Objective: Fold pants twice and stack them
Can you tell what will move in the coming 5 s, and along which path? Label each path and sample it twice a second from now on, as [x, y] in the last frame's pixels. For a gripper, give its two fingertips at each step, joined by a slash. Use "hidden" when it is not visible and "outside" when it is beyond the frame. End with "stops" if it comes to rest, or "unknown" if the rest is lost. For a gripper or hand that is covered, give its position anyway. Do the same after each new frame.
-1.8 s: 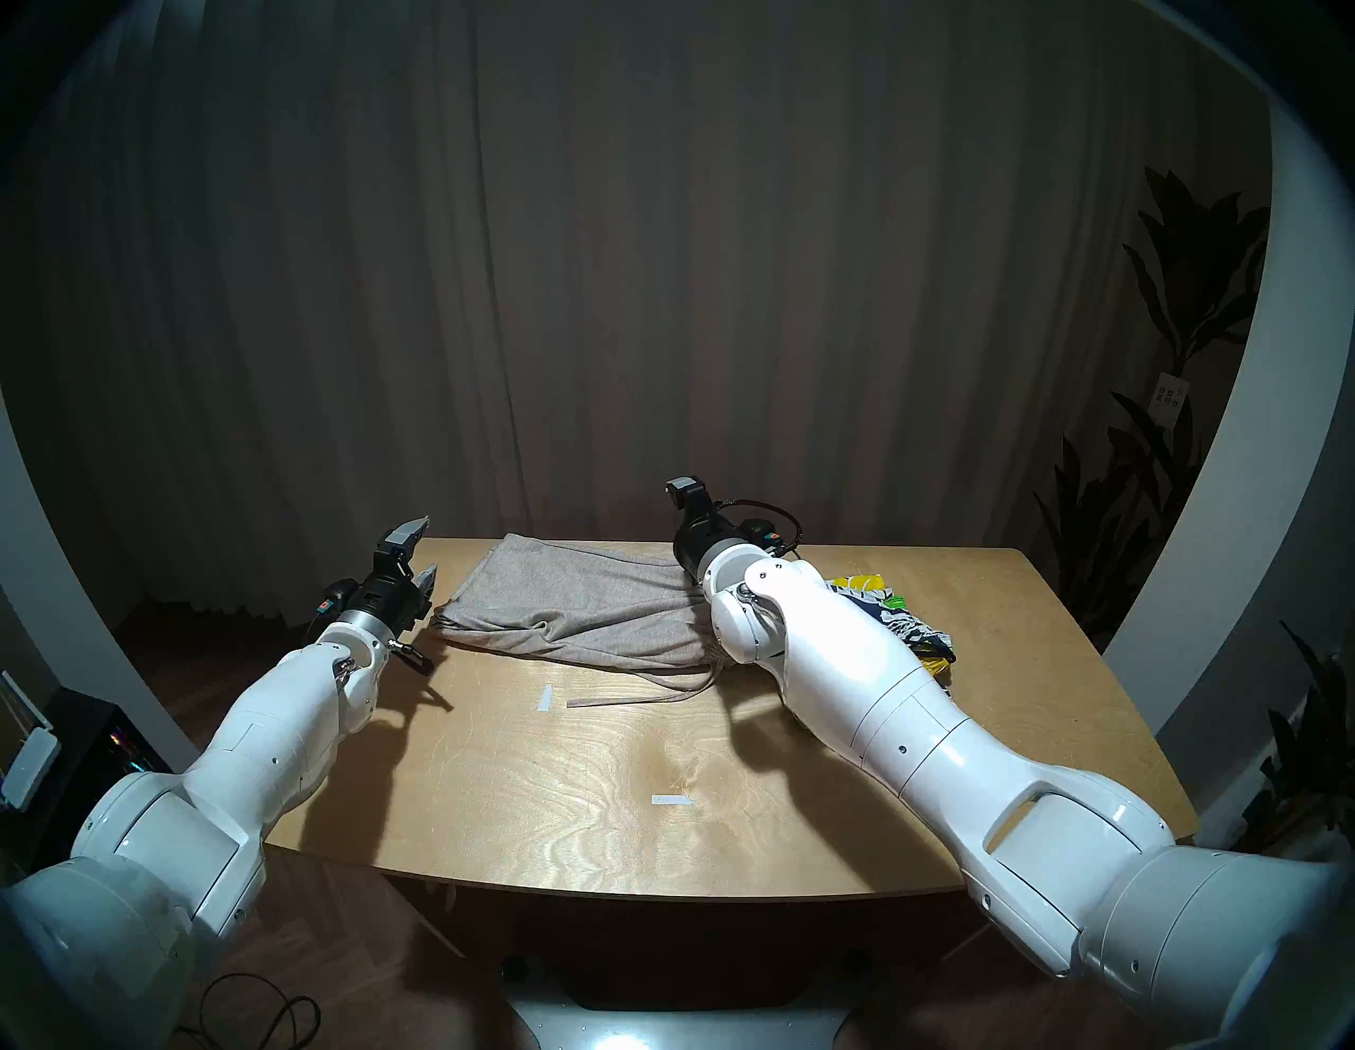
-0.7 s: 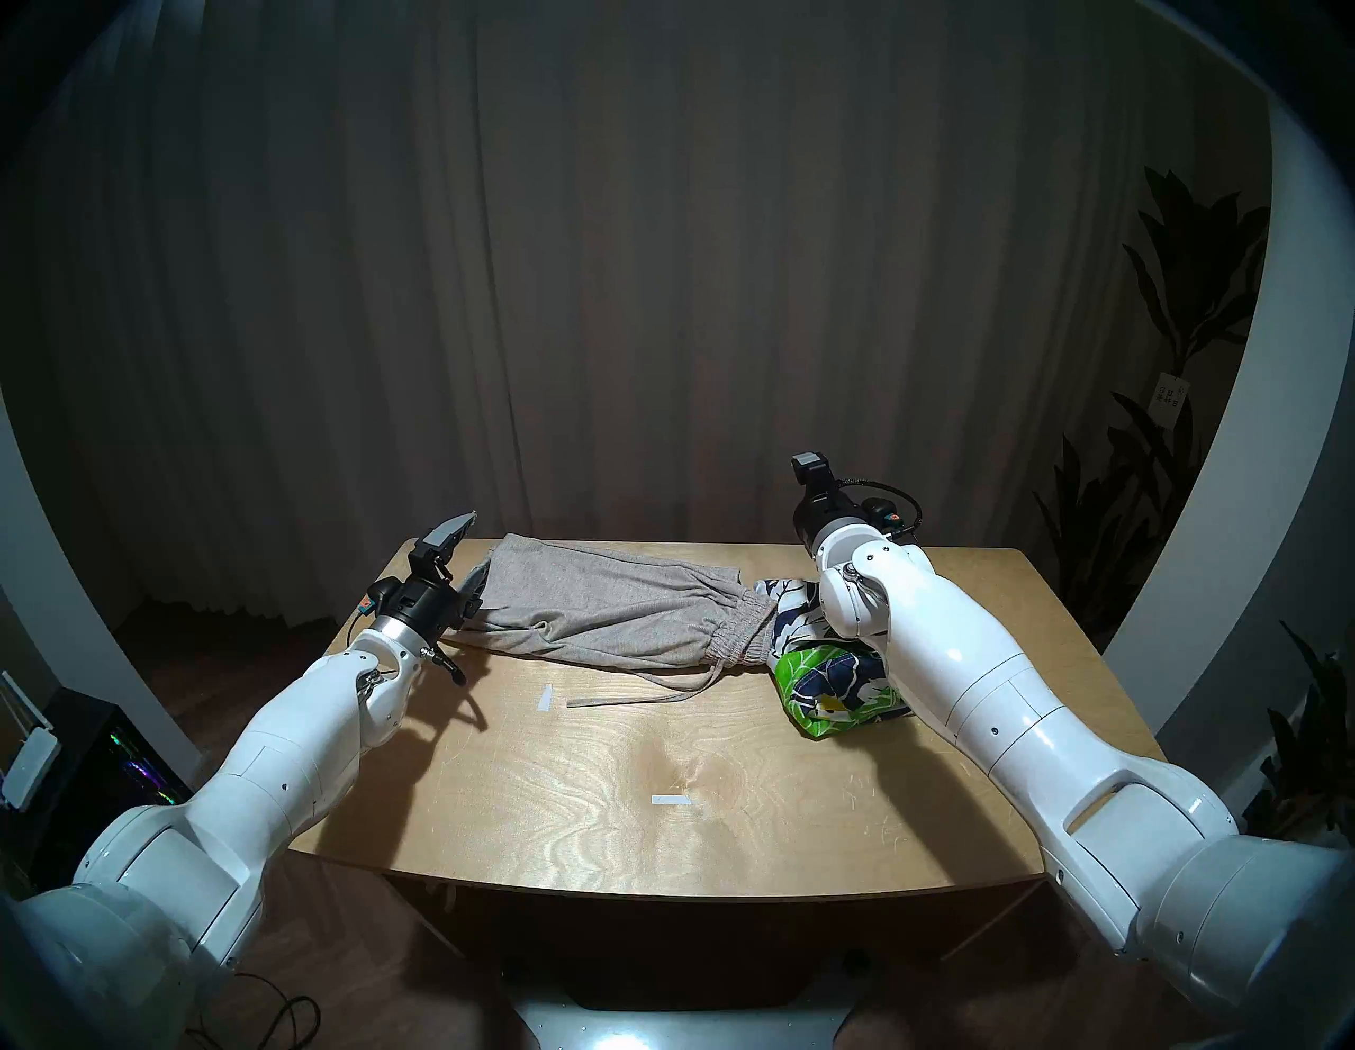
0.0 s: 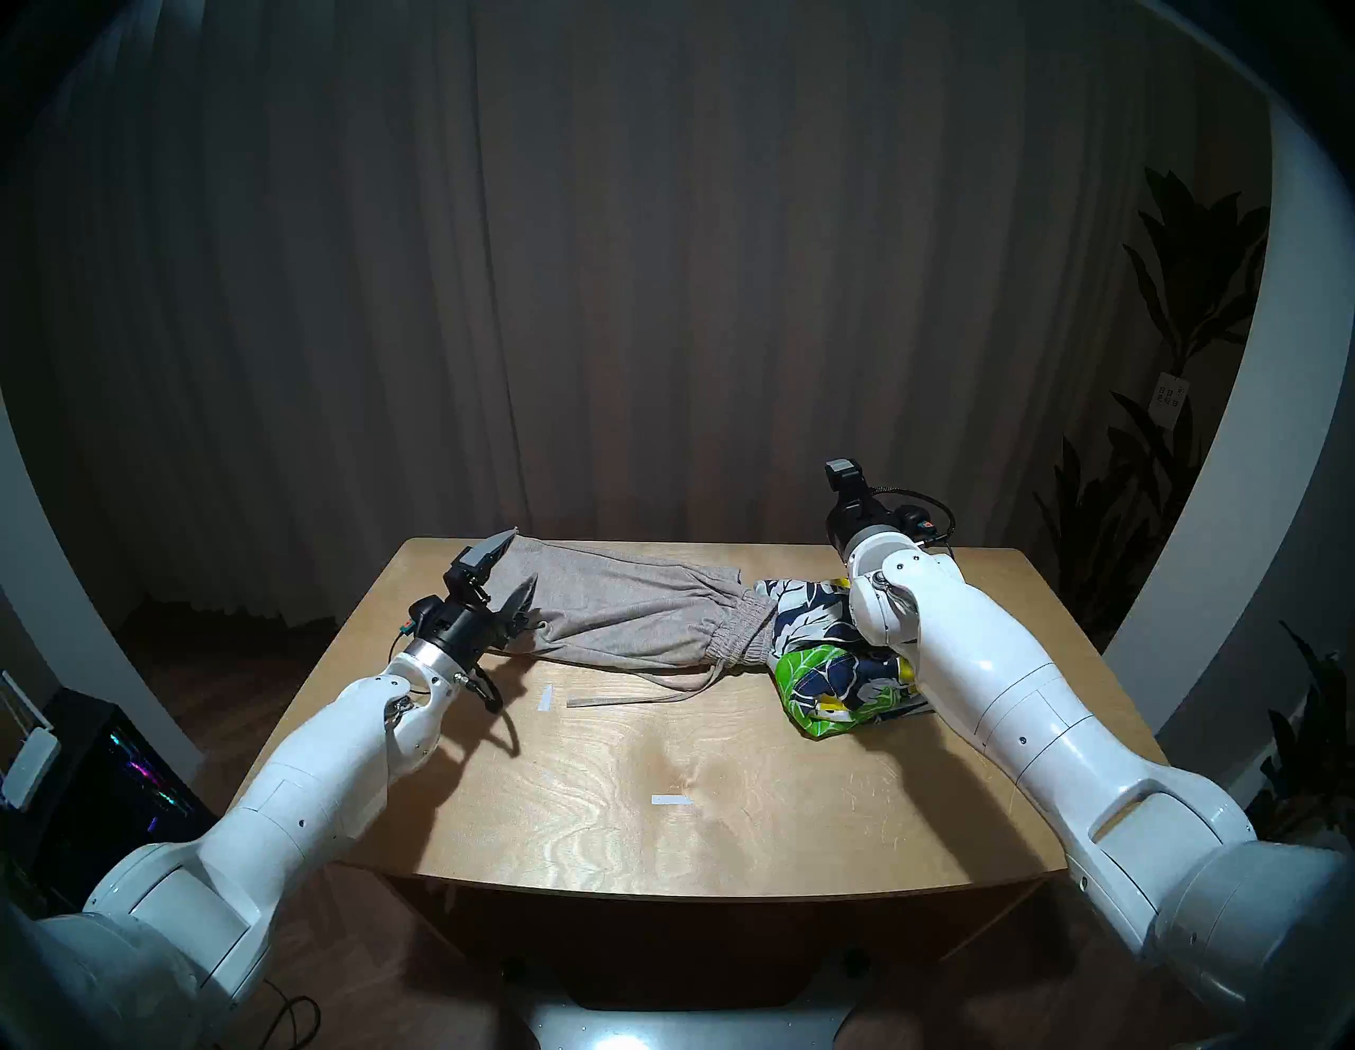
robot's left gripper: [536, 573]/[517, 534] [564, 570]/[540, 532] [541, 536]/[513, 498] [525, 501]/[493, 463] [505, 475]/[470, 437] [490, 460]/[452, 423] [482, 454]/[442, 416] [471, 450]/[429, 412] [460, 447]/[415, 409] [447, 442]/[398, 404] [422, 453]/[370, 415]
robot's right gripper: [835, 510]/[829, 462] [849, 519]/[843, 472] [803, 551]/[795, 504] [771, 550]/[763, 503] [732, 578]/[726, 529] [699, 610]/[694, 559] [722, 619]/[722, 567] [730, 656]/[733, 603] [732, 682]/[739, 627] [741, 658]/[756, 601] [759, 661]/[780, 604]

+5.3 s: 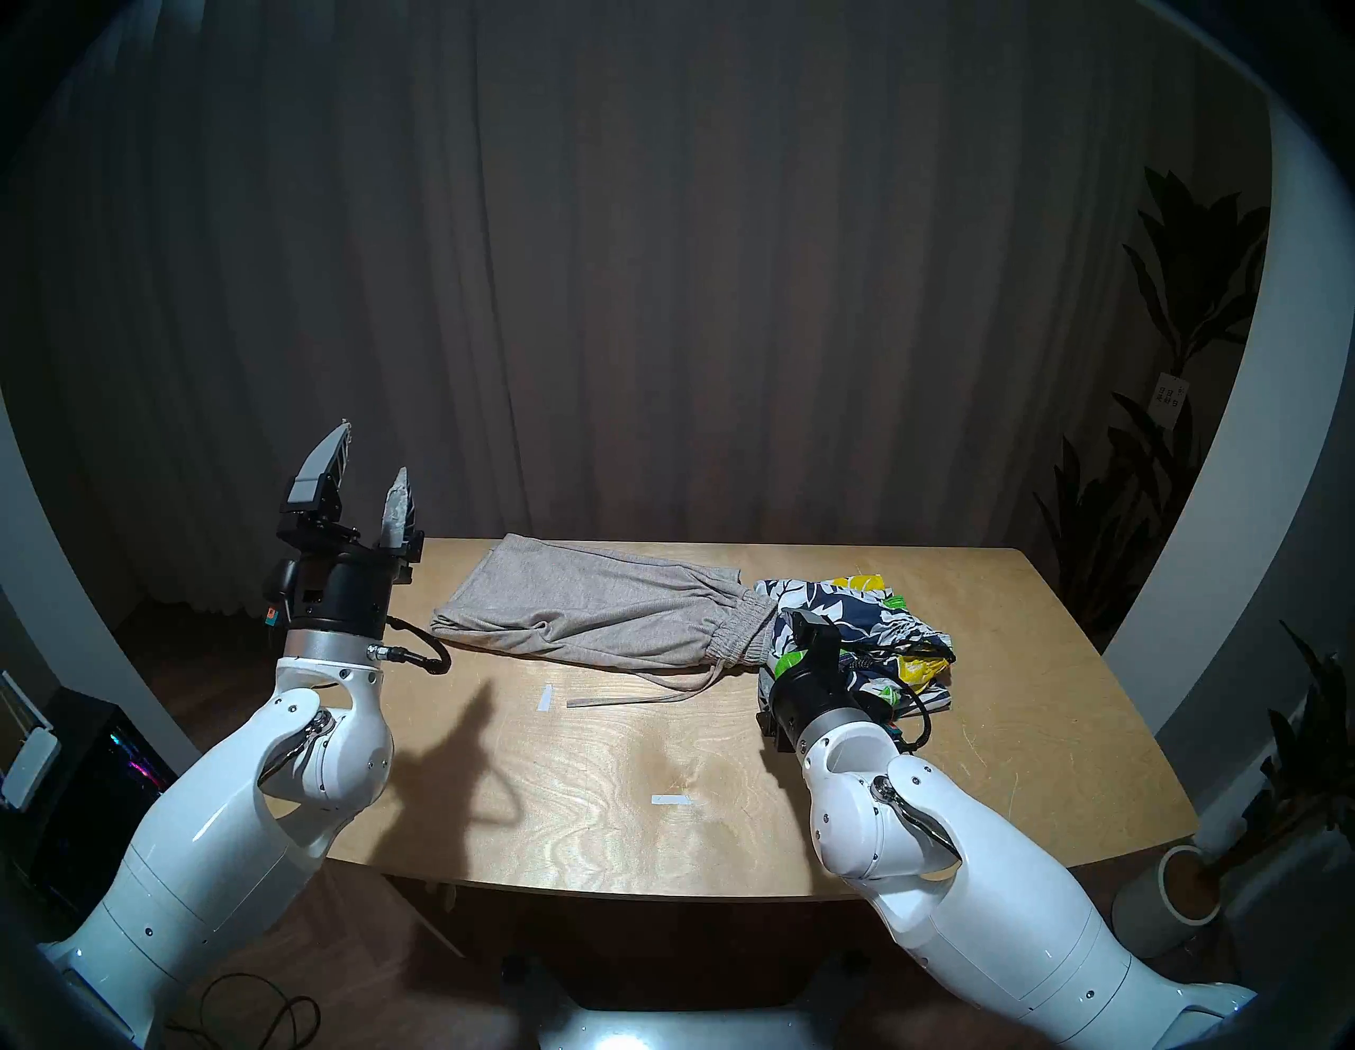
robot's left gripper: [403, 468]/[349, 429] [372, 494]/[315, 453] [328, 529]/[269, 481] [286, 575]/[226, 518] [266, 610]/[213, 549] [248, 627]/[202, 563] [232, 638]/[190, 572] [220, 644]/[180, 578] [216, 657]/[176, 592] [226, 681]/[186, 617] [217, 700]/[176, 637]
robot's right gripper: [761, 666]/[781, 610] [755, 675]/[769, 620] [749, 677]/[756, 624] [734, 680]/[734, 629] [725, 673]/[725, 621] [721, 664]/[720, 612] [710, 657]/[707, 605] [705, 650]/[701, 613] [708, 631]/[708, 626] [726, 636]/[725, 632] [711, 615]/[709, 611]

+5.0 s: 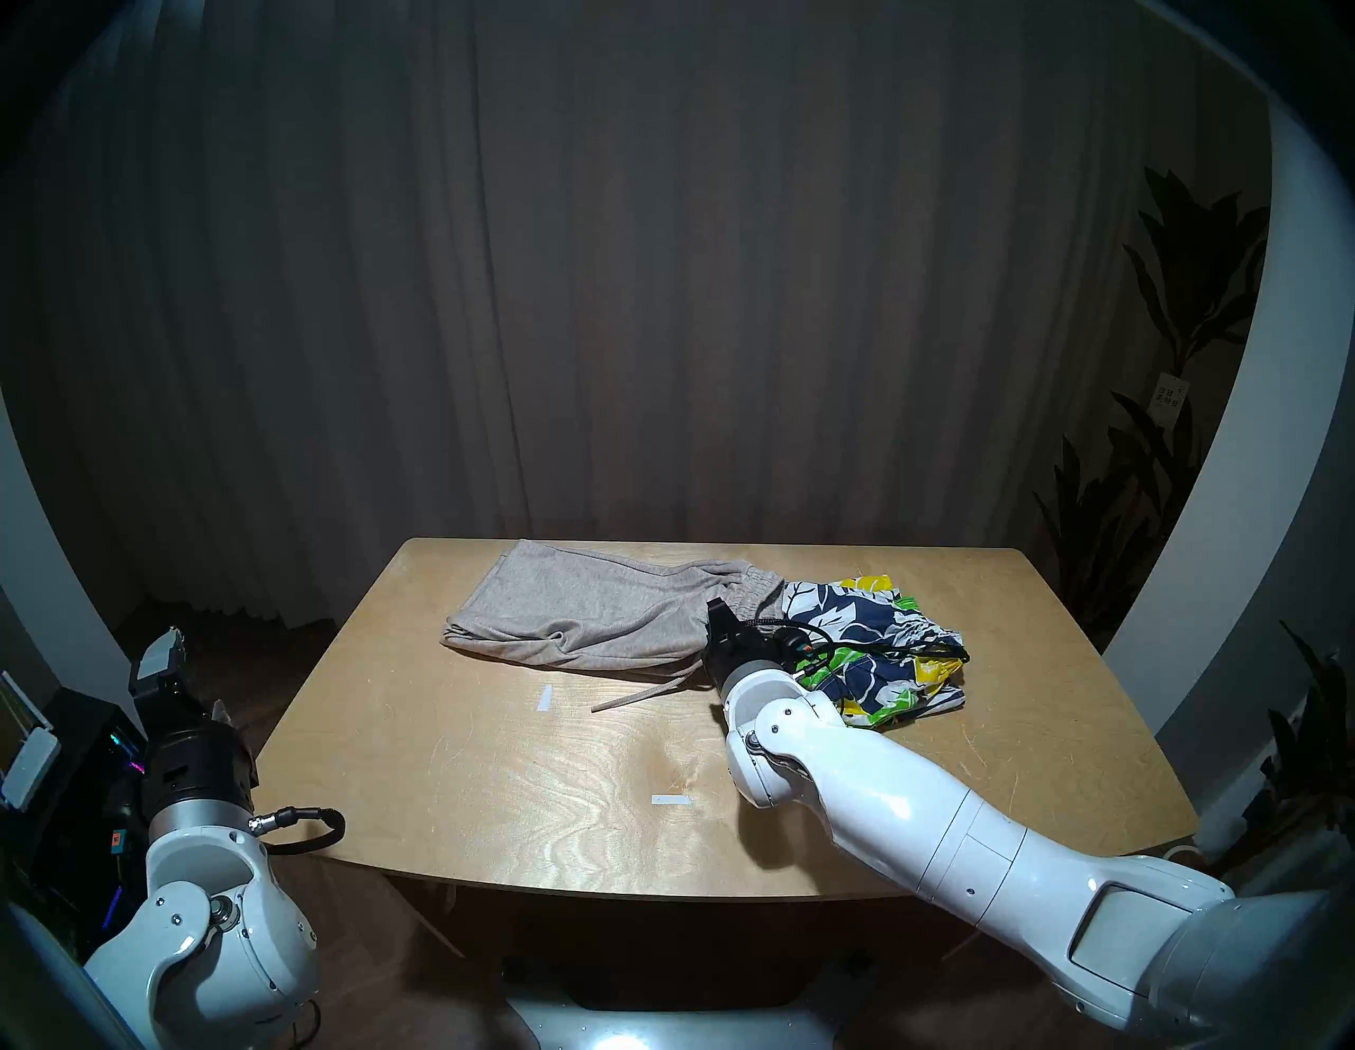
grey drawstring pants: [612, 612] [603, 603] [583, 599] [564, 599] [548, 597] [539, 602] stops
robot's left gripper: [217, 700]/[176, 637] [199, 715]/[157, 652] [168, 740]/[126, 678] [134, 771]/[100, 708] [131, 805]/outside outside outside outside [134, 806]/outside [154, 795]/[111, 735] [174, 777]/[125, 719]
robot's right gripper: [711, 615]/[709, 611] [692, 578]/[690, 574] [644, 561]/[641, 558] [587, 571]/[584, 568] [544, 582]/[540, 581] [514, 593]/[510, 591] [512, 600]/[457, 585] [531, 630]/[484, 601] [547, 642]/[509, 603] [555, 645]/[520, 606] [558, 648]/[524, 610]

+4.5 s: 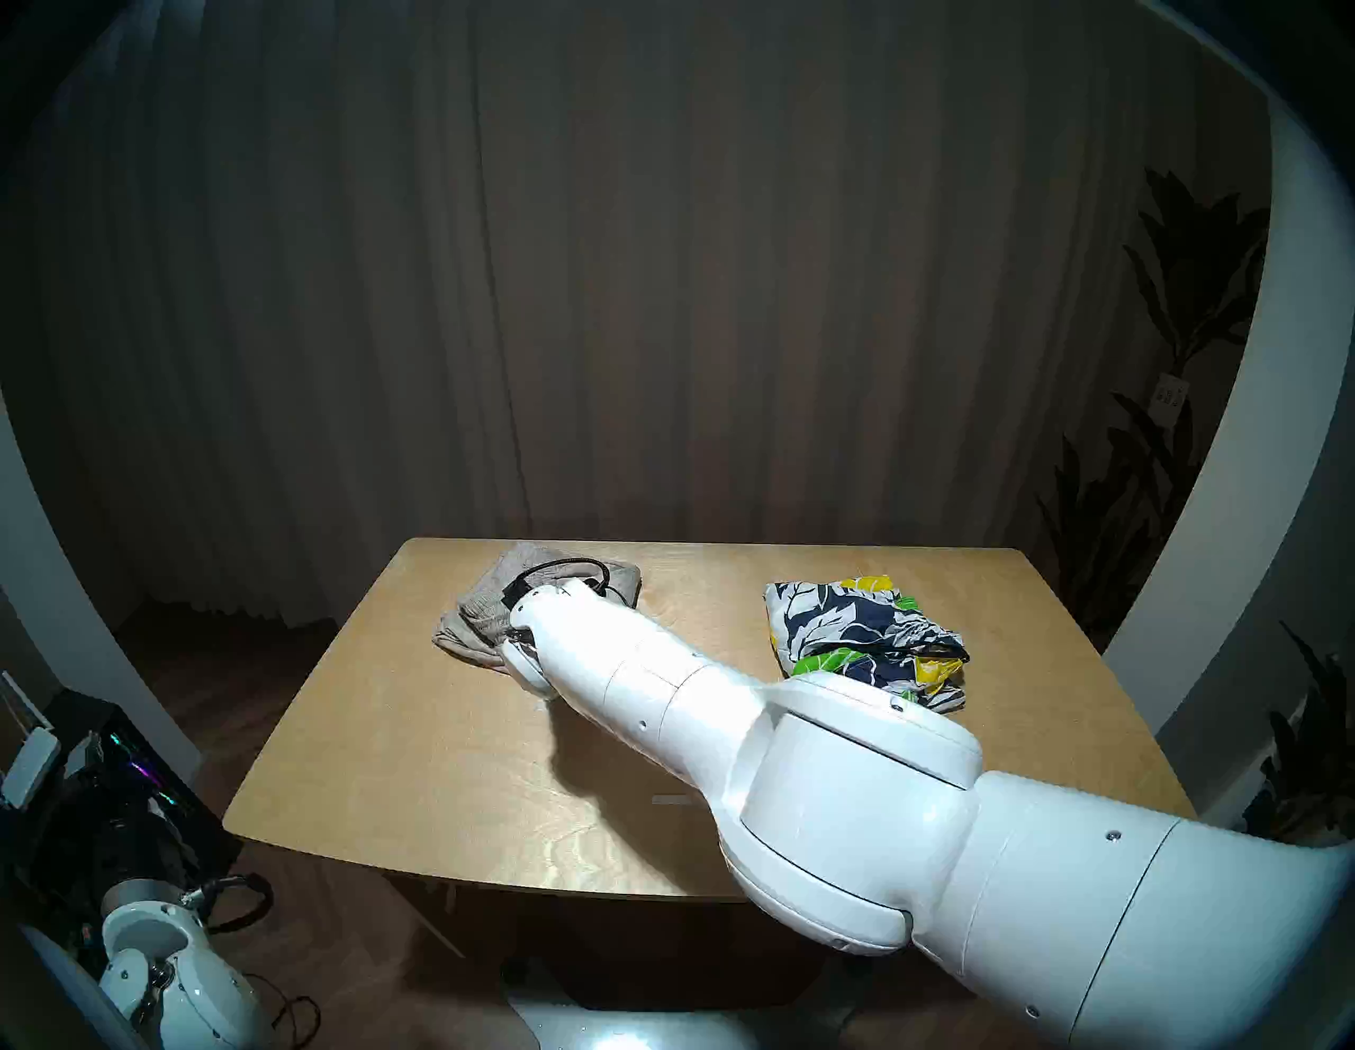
grey drawstring pants: [538, 610] [540, 612] [543, 615] [545, 620] [548, 625] [555, 631] [561, 635] [569, 642] [576, 649] stops
robot's left gripper: [154, 795]/[111, 735] [174, 777]/[125, 719] [186, 760]/[134, 703] [197, 753]/[144, 696] [211, 750]/[156, 694] [227, 744]/[172, 688] [247, 737]/[191, 681] [268, 733]/[212, 677] [292, 731]/[236, 674] [320, 723]/[265, 667] [350, 715]/[297, 658]
robot's right gripper: [555, 645]/[520, 606] [558, 648]/[524, 610] [560, 652]/[527, 613] [569, 657]/[535, 617] [577, 664]/[542, 625] [586, 667]/[551, 628] [595, 670]/[559, 631] [603, 676]/[567, 637] [612, 681]/[574, 642] [617, 668]/[580, 626] [612, 633]/[573, 584]

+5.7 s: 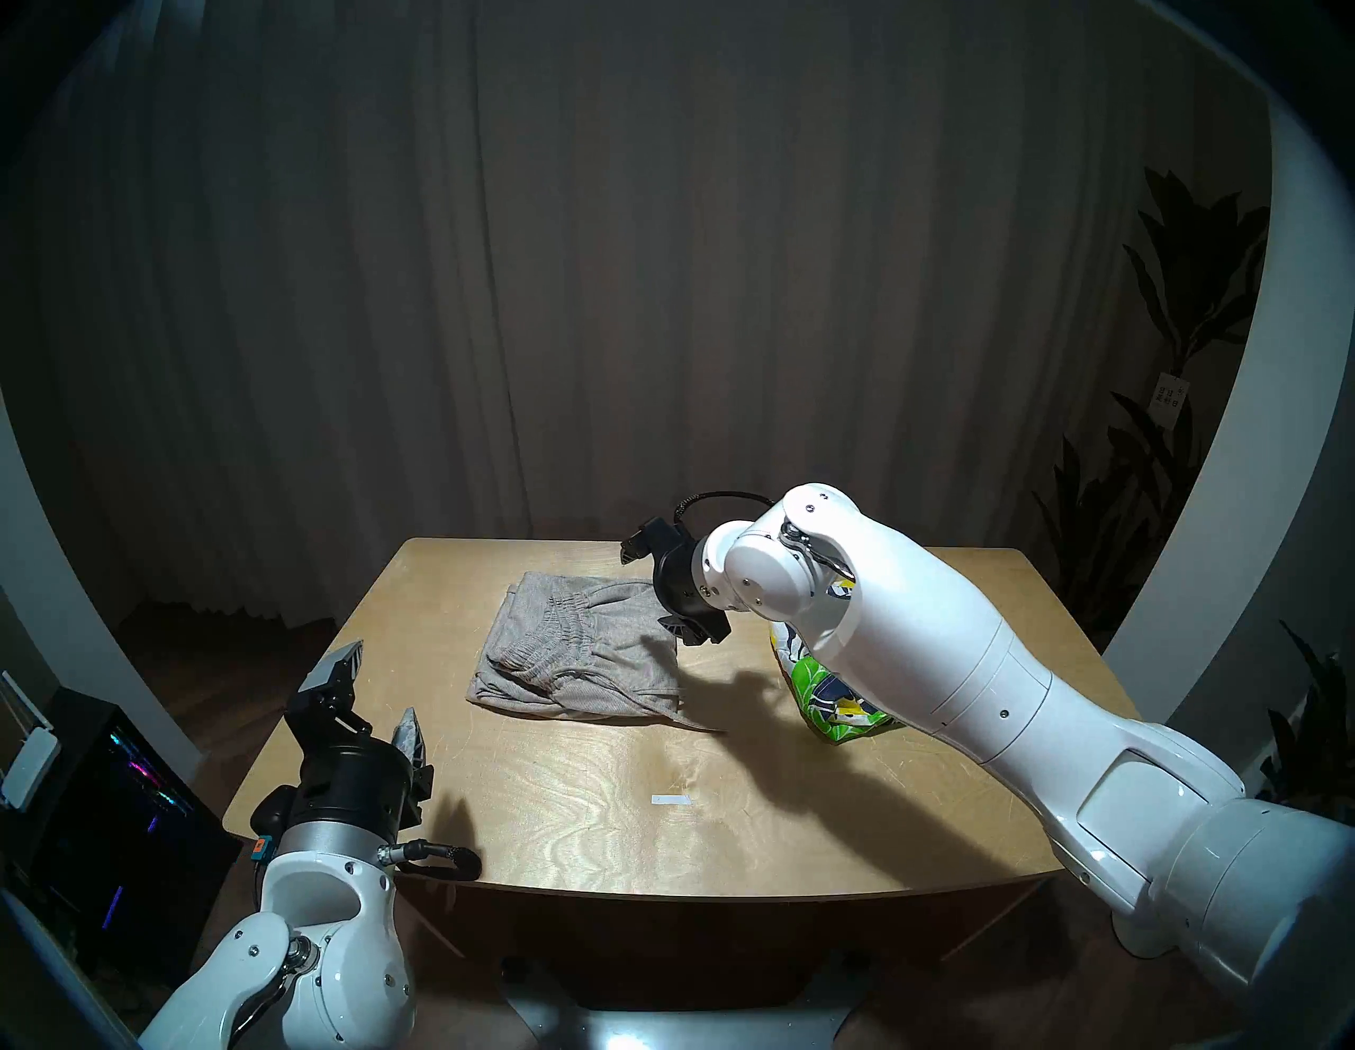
robot's left gripper: [413, 705]/[368, 645] [444, 705]/[410, 645] [449, 697]/[429, 640] [461, 696]/[445, 641] [511, 699]/[490, 644] [571, 694]/[544, 639] [645, 701]/[627, 644] [728, 690]/[717, 630] [782, 704]/[783, 648] [804, 718]/[817, 664] [804, 730]/[823, 675]
robot's right gripper: [657, 617]/[624, 564] [694, 627]/[665, 569] [722, 632]/[698, 569] [752, 682]/[736, 613] [803, 655]/[805, 583] [851, 654]/[864, 583] [898, 657]/[916, 589] [949, 662]/[967, 599] [971, 685]/[989, 624] [987, 714]/[1009, 655] [986, 726]/[1012, 668]

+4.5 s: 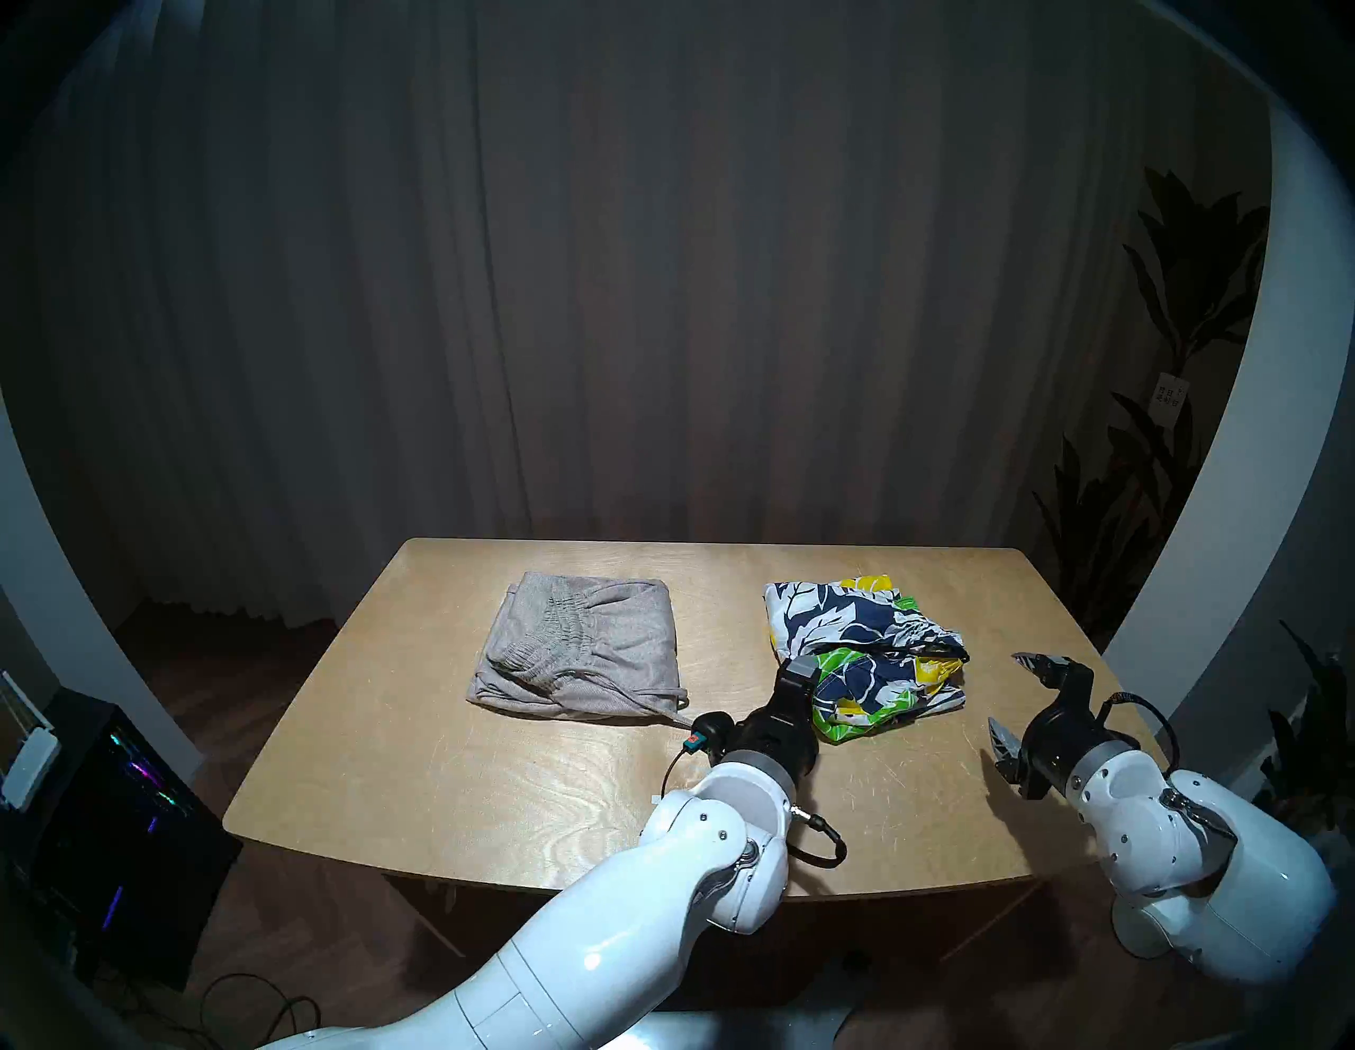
colorful floral shorts: [864, 654] [864, 654] [864, 654] [864, 654] [866, 652] [864, 649] [862, 647] [863, 641] [865, 633] stops
robot's left gripper: [804, 718]/[817, 664] [804, 730]/[823, 675] [810, 729]/[832, 674] [825, 723]/[848, 667] [834, 722]/[855, 666] [830, 719]/[856, 667] [823, 701]/[846, 651] [823, 690]/[846, 643] [822, 682]/[843, 637] [826, 675]/[845, 634] [834, 658]/[837, 650]
robot's right gripper: [987, 714]/[1009, 655] [986, 726]/[1012, 668] [983, 732]/[1007, 675] [966, 731]/[988, 675] [959, 730]/[977, 675] [949, 718]/[965, 665] [939, 704]/[953, 651] [923, 694]/[937, 641] [914, 686]/[928, 634] [913, 684]/[928, 633] [918, 672]/[925, 649]

